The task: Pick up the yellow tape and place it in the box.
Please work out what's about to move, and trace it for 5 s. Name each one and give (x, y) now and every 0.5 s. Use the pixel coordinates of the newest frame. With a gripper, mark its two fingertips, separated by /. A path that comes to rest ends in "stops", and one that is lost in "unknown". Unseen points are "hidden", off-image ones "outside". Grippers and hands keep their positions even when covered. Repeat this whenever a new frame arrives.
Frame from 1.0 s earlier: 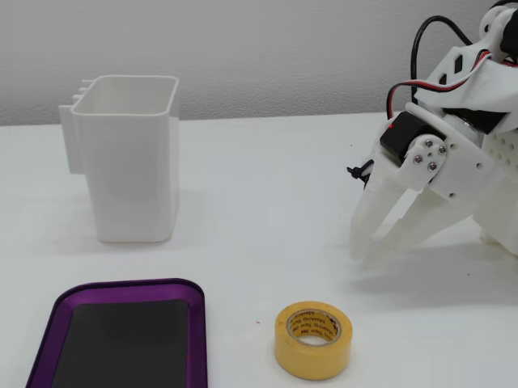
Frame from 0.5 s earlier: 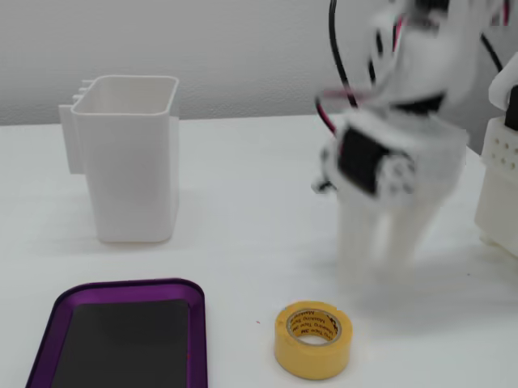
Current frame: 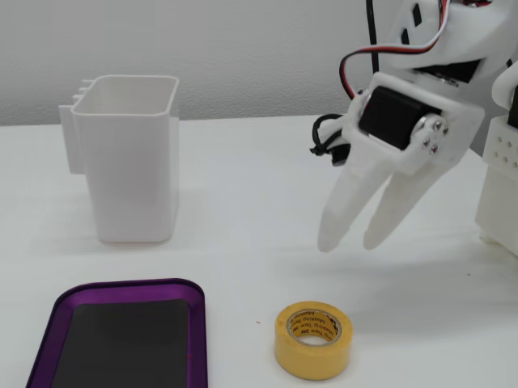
yellow tape roll: (313, 339) (313, 339) (314, 337) (316, 333) (323, 325) (241, 307) (160, 289) (108, 296) (102, 340) stops
white robot gripper: (325, 249)/(369, 247) (321, 291)/(368, 274) (321, 314)/(363, 293) (324, 323)/(355, 307) (333, 327)/(350, 315) (254, 309)/(273, 309) (175, 291)/(196, 303) (130, 266)/(162, 285) (138, 232)/(191, 248) (284, 95)/(326, 122) (324, 229)/(357, 247)

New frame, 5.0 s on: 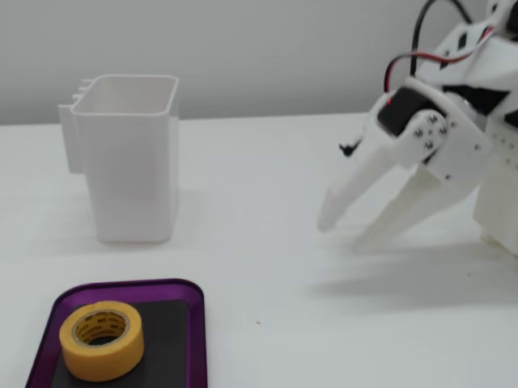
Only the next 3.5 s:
white robot gripper: (324, 229)/(357, 247) (355, 255)/(367, 264) stops

